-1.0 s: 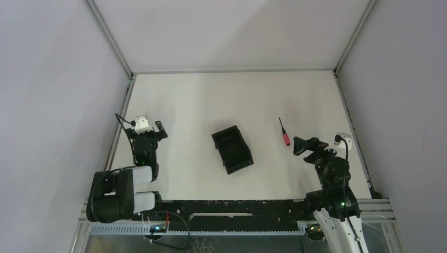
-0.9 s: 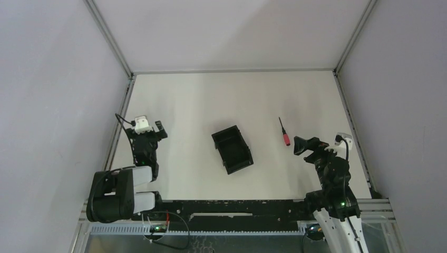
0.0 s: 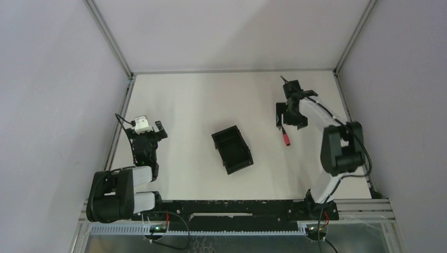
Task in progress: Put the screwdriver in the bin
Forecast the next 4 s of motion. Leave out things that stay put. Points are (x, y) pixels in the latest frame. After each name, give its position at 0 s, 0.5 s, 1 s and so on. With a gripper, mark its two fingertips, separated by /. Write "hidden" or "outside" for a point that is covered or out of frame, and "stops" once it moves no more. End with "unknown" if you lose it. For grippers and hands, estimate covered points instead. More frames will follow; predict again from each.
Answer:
red-handled screwdriver: (284, 133) (285, 131) (286, 122) (278, 121) (246, 139) (232, 147) (233, 149) stops
right gripper: (279, 129)/(298, 129) (281, 136)/(293, 134) (284, 125)/(290, 124) (275, 124)/(281, 123) (245, 143)/(251, 139) (236, 148)/(243, 145) (245, 143)/(254, 140) (254, 137)/(266, 135) (265, 135)/(279, 135)

